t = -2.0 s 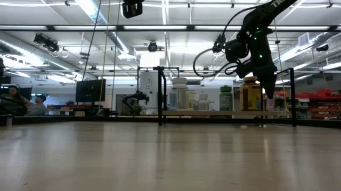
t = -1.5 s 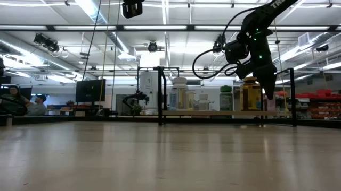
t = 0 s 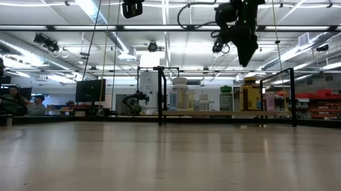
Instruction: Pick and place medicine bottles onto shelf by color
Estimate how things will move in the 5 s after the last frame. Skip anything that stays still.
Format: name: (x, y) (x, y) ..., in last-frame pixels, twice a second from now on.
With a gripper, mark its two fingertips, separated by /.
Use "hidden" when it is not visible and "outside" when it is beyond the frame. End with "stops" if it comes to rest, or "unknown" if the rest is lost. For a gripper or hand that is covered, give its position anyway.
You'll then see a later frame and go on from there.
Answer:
robot's left gripper: outside outside outside outside outside outside outside (102, 4)/outside outside outside outside
robot's right gripper: (241, 65)/(244, 67) (234, 56)/(237, 59) (235, 51)/(238, 55) (229, 43)/(232, 49) (219, 32)/(224, 40) (215, 9)/(222, 22) (233, 5)/(238, 17) (244, 18)/(248, 24) outside/(223, 12) outside/(237, 8) outside/(243, 8)

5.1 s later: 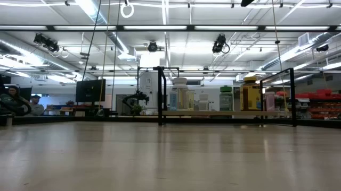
robot's left gripper: outside outside outside outside outside outside outside outside outside outside (75, 89)/(84, 78)
robot's right gripper: outside/(244, 7) outside outside outside outside outside outside outside outside outside outside

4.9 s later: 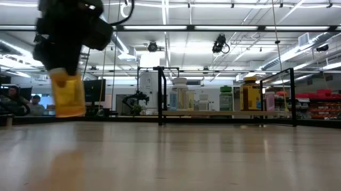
orange pill bottle with white cap: (68, 92) (108, 91) (157, 83) (185, 99) (181, 110) (182, 114) stops
robot's left gripper: (61, 88)/(71, 78) (106, 88)/(115, 78) (152, 79)/(158, 70) (179, 94)/(185, 88) (175, 104)/(180, 99) (168, 94)/(174, 86) (160, 45)/(163, 32) (102, 29)/(102, 14) (56, 28)/(66, 10) (43, 22)/(51, 1) (36, 19)/outside
robot's right gripper: outside outside outside outside outside outside outside outside/(263, 1) (220, 42)/(222, 53) (171, 65)/(182, 75) (172, 85)/(190, 91)

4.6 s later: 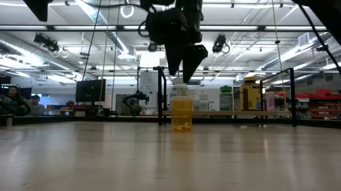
orange pill bottle with white cap: (182, 114) (182, 114) (182, 114) (182, 114) (183, 114) (186, 113) (196, 106) (200, 91) (208, 91) (210, 90) (212, 96)
robot's left gripper: (41, 21)/outside (38, 19)/outside (47, 18)/outside (47, 18)/outside (47, 18)/outside (49, 18)/outside (50, 18)/outside (51, 19)/outside (51, 19)/outside (50, 21)/outside (54, 22)/(64, 3)
robot's right gripper: (173, 74)/(185, 82) (173, 84)/(191, 90) (175, 101)/(195, 105) (171, 102)/(190, 106) (177, 102)/(192, 106) (182, 103)/(195, 105) (195, 100)/(206, 101) (197, 82)/(207, 84) (205, 83)/(213, 84) (209, 84)/(216, 85) (211, 90)/(219, 91)

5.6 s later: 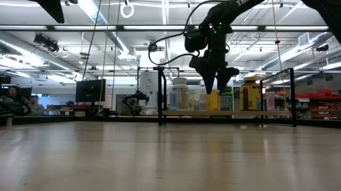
robot's left gripper: (61, 24)/(74, 5) (60, 23)/(73, 4) (60, 23)/(73, 4) (60, 23)/(73, 4) (58, 23)/(72, 5) outside outside outside outside outside outside
robot's right gripper: (208, 94)/(218, 96) (207, 95)/(218, 97) (203, 95)/(215, 97) (203, 87)/(215, 89) (202, 59)/(213, 64) (204, 45)/(214, 52) (196, 20)/(208, 34) outside/(209, 7) outside outside outside

